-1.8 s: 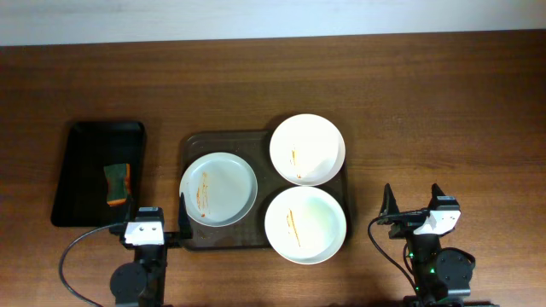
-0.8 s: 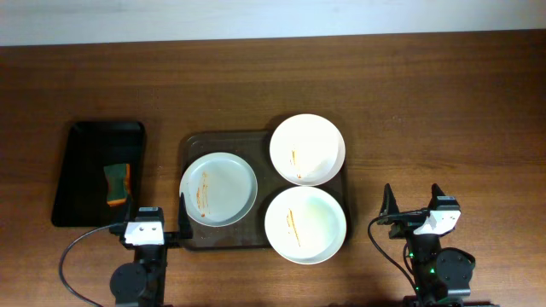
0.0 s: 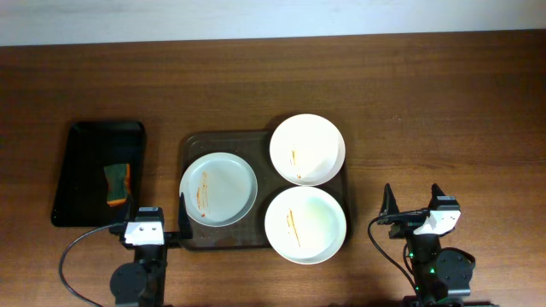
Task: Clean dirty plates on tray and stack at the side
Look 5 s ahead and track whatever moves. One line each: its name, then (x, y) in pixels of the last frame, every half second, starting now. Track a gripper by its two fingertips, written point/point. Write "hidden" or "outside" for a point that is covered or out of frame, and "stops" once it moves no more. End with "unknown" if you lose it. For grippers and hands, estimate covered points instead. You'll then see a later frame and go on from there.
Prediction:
robot's left gripper: (129, 195)/(178, 194) (129, 195)/(178, 194) (129, 195)/(178, 194) (129, 195)/(178, 194) (129, 195)/(178, 194) (129, 195)/(178, 194) (129, 193)/(178, 192) (151, 140)/(196, 153) (92, 162)/(137, 147) (84, 175)/(126, 162) (84, 175)/(125, 163)
robot's right gripper: (389, 185)/(432, 186) (389, 185)/(432, 186) (389, 185)/(432, 186) (389, 185)/(432, 186) (389, 185)/(432, 186) (389, 185)/(432, 186) (388, 185)/(432, 185) (379, 141)/(422, 140) (265, 159)/(290, 158) (246, 177)/(261, 175) (252, 182)/(253, 182)

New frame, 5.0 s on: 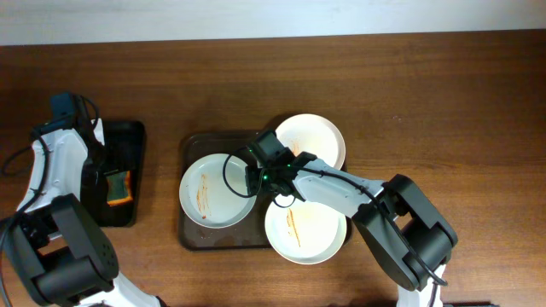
green and orange sponge: (118, 184) (120, 186) (128, 188) (156, 191) (185, 193) (206, 175) (190, 117) (185, 124) (190, 134) (196, 150) (201, 167)
pale blue plate: (218, 191) (218, 191) (218, 191) (221, 189) (224, 187) (227, 186) (233, 184) (234, 181) (226, 180) (224, 172) (221, 164)
robot's left gripper: (84, 175)/(125, 163) (111, 177)/(123, 174) (118, 176)/(118, 176) (155, 130)/(155, 130) (227, 198)/(227, 198) (223, 173)/(223, 173) (180, 107)/(180, 107) (178, 108)/(178, 108) (185, 120)/(185, 120) (192, 136)/(192, 136) (189, 157)/(189, 157)
robot's right gripper: (252, 182)/(253, 182) (252, 182)/(253, 182) (252, 182)/(253, 182) (259, 178)/(259, 178) (263, 177)/(263, 177) (262, 178)/(262, 178) (265, 178)/(265, 178) (280, 149)/(280, 149) (253, 178)/(262, 177) (257, 166)/(257, 166) (257, 165)/(257, 165)

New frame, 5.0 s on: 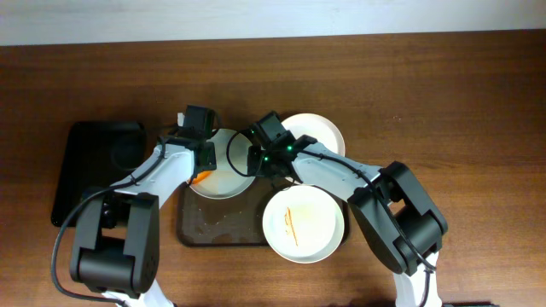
green and orange sponge: (201, 167) (208, 154) (211, 150) (211, 152) (209, 154) (208, 157) (208, 163) (211, 176) (239, 169) (235, 183) (218, 159)
pale blue plate: (221, 164) (241, 170) (266, 153) (317, 152) (374, 168) (409, 179) stops
cream white plate: (303, 224) (302, 224) (302, 223) (302, 223) (302, 223) (281, 218) (246, 206) (237, 190) (241, 183) (236, 194) (260, 180)
robot's left gripper: (189, 157)/(189, 157) (190, 126)/(190, 126) (204, 137)/(204, 137) (207, 143)/(207, 143) (204, 145)/(204, 145) (203, 149)/(203, 149) (203, 151)/(203, 151) (208, 167)/(208, 167) (237, 158)/(237, 158) (233, 175)/(233, 175) (206, 130)/(206, 130)
robot's right gripper: (257, 165)/(257, 165) (267, 175)/(267, 175) (303, 150)/(303, 149) (328, 151)/(329, 151) (422, 183)/(448, 199) (327, 228)/(339, 230) (274, 202)/(284, 205) (274, 195)/(275, 195) (276, 194)/(276, 194) (274, 198)/(274, 198) (274, 207)/(274, 207)

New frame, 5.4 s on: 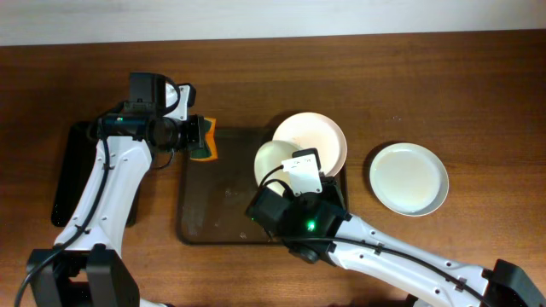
green and orange sponge: (204, 140) (204, 141) (204, 142) (204, 144) (204, 147) (210, 153) (224, 162) (254, 177) (253, 188) (217, 155) (194, 131)
cream white plate: (279, 170) (329, 173) (379, 176) (409, 177) stops
pinkish white plate: (309, 148) (309, 148) (309, 148) (301, 156) (281, 173) (265, 181) (254, 174) (253, 171) (252, 177) (250, 174) (301, 177)
robot's left gripper: (200, 130)/(200, 130) (200, 131)/(200, 131) (200, 132)/(200, 132) (203, 139)/(203, 139) (202, 140)/(202, 140) (202, 140)/(202, 140) (223, 151)/(223, 151) (257, 167)/(257, 167) (256, 181)/(256, 181) (220, 137)/(220, 137) (191, 120)/(191, 120)
robot's right gripper: (323, 174)/(323, 174) (311, 186)/(311, 186) (453, 206)/(454, 208) (330, 173)/(339, 177) (284, 172)/(309, 170) (296, 180)/(297, 180) (288, 179)/(288, 179) (287, 178)/(287, 178) (287, 179)/(287, 179) (286, 179)/(286, 179) (337, 172)/(337, 172)

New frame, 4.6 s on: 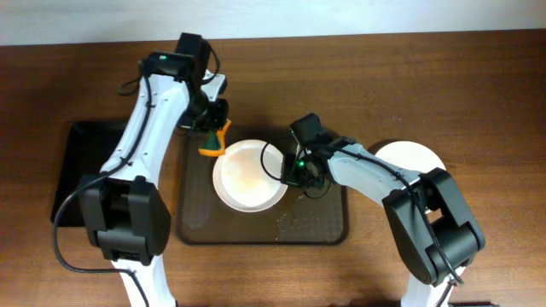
green and orange sponge: (214, 138) (194, 131) (194, 131) (181, 138) (134, 164) (117, 172) stops
pinkish white plate: (250, 176) (315, 176) (368, 173) (407, 172) (409, 175) stops
robot's left gripper: (213, 126)/(213, 126) (191, 120)/(191, 120) (191, 120)/(191, 120) (192, 119)/(192, 119) (104, 150)/(104, 150) (63, 121)/(108, 98) (66, 125)/(111, 102) (67, 126)/(112, 103) (67, 125)/(112, 103) (65, 134)/(109, 110) (130, 170)/(181, 174)
robot's right gripper: (285, 180)/(286, 180) (336, 165)/(336, 165) (347, 166)/(348, 166) (436, 188)/(452, 201) (335, 164)/(362, 167) (341, 145)/(384, 150) (384, 149)/(436, 153) (388, 174)/(436, 165) (380, 189)/(423, 183) stops

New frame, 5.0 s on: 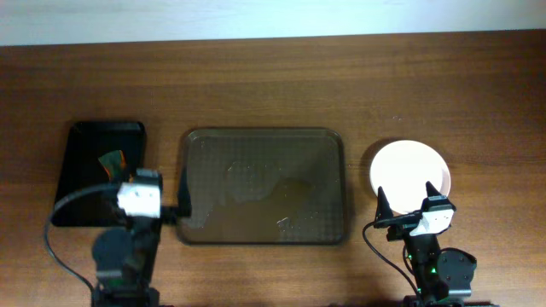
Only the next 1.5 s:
robot's left gripper: (127, 162)/(179, 166) (136, 191)/(185, 197) stops

